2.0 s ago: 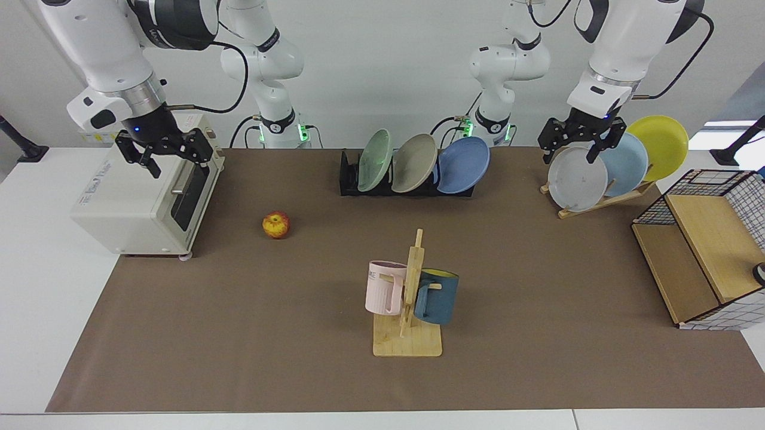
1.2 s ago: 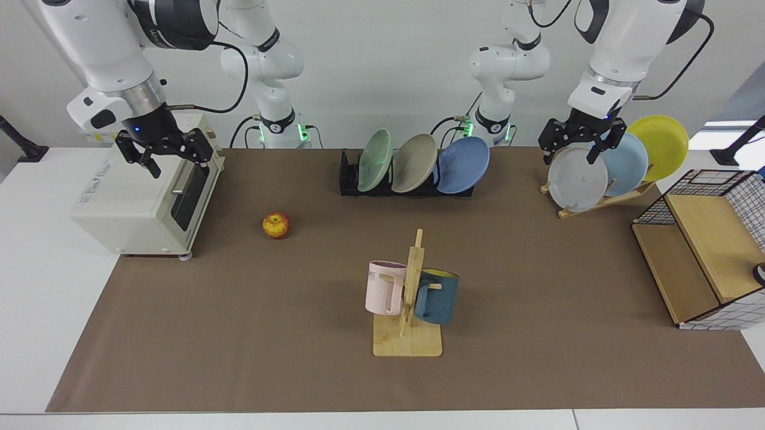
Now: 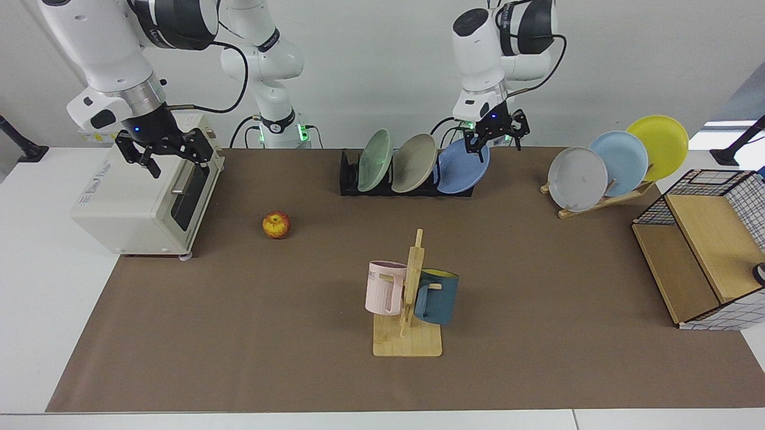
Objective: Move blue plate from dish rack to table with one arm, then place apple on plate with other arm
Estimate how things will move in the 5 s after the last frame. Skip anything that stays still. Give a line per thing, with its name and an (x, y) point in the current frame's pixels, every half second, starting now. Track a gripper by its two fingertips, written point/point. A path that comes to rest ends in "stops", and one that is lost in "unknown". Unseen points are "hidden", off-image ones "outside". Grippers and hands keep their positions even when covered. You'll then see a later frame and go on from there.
blue plate: (463, 165) (463, 165) (463, 165) (463, 165) (465, 161) (480, 162) (438, 201) (404, 222) (398, 227) stops
robot's left gripper: (483, 162)/(517, 151) (478, 169)/(509, 158) (483, 167)/(499, 163) (487, 162)/(491, 162) (486, 145)/(488, 145) (506, 138)/(508, 136) (469, 196)/(471, 196) (429, 216)/(431, 215) (427, 219)/(428, 219) (428, 226)/(439, 224) (456, 226)/(487, 218)
robot's right gripper: (161, 177)/(205, 176) (161, 177)/(205, 176) (161, 177)/(205, 176) (161, 177)/(205, 176) (161, 177)/(205, 176) (166, 179)/(209, 178) (207, 200)/(244, 200) (245, 211)/(279, 211) (251, 222)/(283, 222) (262, 227)/(293, 227) (269, 230)/(292, 230)

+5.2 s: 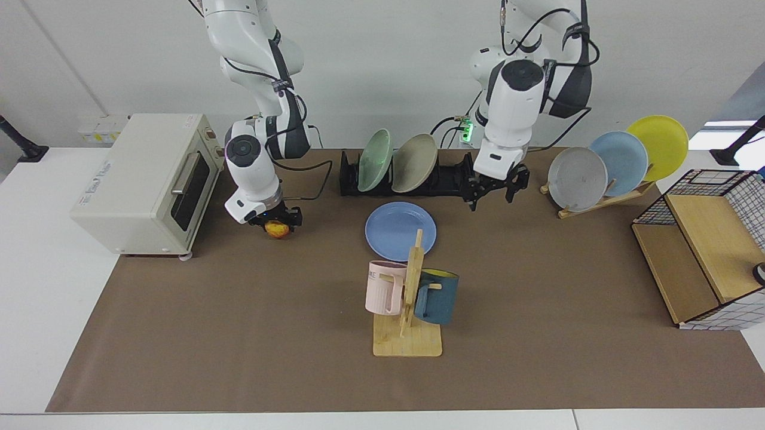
red-yellow apple: (277, 225) (265, 206) (257, 189) (312, 189) (371, 204) (400, 219) stops
robot's left gripper: (473, 209)/(507, 202) (549, 174)/(588, 169) (552, 169)/(591, 166) (546, 168)/(585, 166) stops
robot's right gripper: (269, 230)/(292, 230) (256, 211)/(284, 211) (248, 194)/(277, 195) (303, 192)/(331, 195) (360, 208)/(387, 211) (391, 226)/(415, 229) (390, 223)/(418, 228) (382, 214)/(414, 218) (312, 218)/(349, 216) (230, 228)/(269, 224) (196, 215)/(237, 209)

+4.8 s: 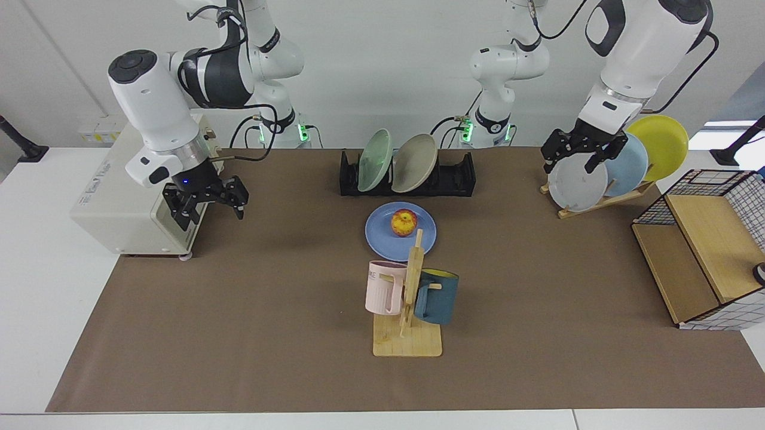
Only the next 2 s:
robot's right gripper: (201, 223)/(241, 218) (191, 191)/(233, 186) (173, 171)/(217, 166) (178, 160)/(221, 159) (175, 167)/(219, 167)

